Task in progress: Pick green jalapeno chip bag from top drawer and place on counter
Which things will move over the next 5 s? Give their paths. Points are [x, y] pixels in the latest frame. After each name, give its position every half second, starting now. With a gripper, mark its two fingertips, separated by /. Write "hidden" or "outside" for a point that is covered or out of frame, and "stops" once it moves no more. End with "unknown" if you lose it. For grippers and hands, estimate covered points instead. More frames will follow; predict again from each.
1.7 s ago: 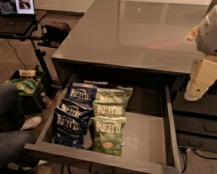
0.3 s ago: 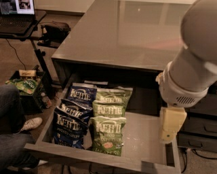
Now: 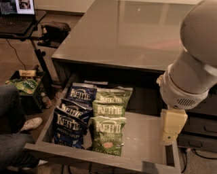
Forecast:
green jalapeno chip bag: [108, 136] [108, 136] [108, 136] [108, 136] [108, 136] [108, 136] [108, 136] [108, 136] [108, 137] [110, 136] [119, 130]
robot gripper: [166, 143]/[160, 83] [149, 148]/[144, 91] [136, 151]/[133, 96] [126, 153]/[123, 101] [115, 154]/[115, 105] [107, 153]/[108, 108] [106, 149]/[108, 114] [107, 145]/[109, 120] [108, 138]/[109, 126] [111, 133]/[112, 129] [120, 128]/[120, 124]

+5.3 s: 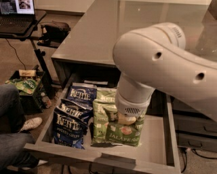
green jalapeno chip bag: [126, 125] [134, 102] [137, 90] [137, 83] [138, 71] [133, 58] [133, 45] [136, 43] [138, 41] [137, 38] [136, 35]
robot gripper: [126, 123]/[127, 120] [135, 100]/[135, 96] [138, 87]/[139, 83] [139, 79]/[139, 76] [138, 67]/[139, 64] [133, 53]/[134, 50] [133, 40]/[133, 37] [135, 38]/[136, 36] [138, 37]/[138, 34] [137, 34]/[137, 31] [136, 31]/[136, 28]

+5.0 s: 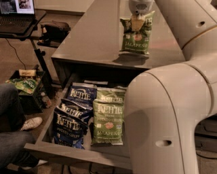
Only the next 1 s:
robot gripper: [136, 31]/[136, 28] [135, 33]/[136, 27] [135, 38]/[136, 23]

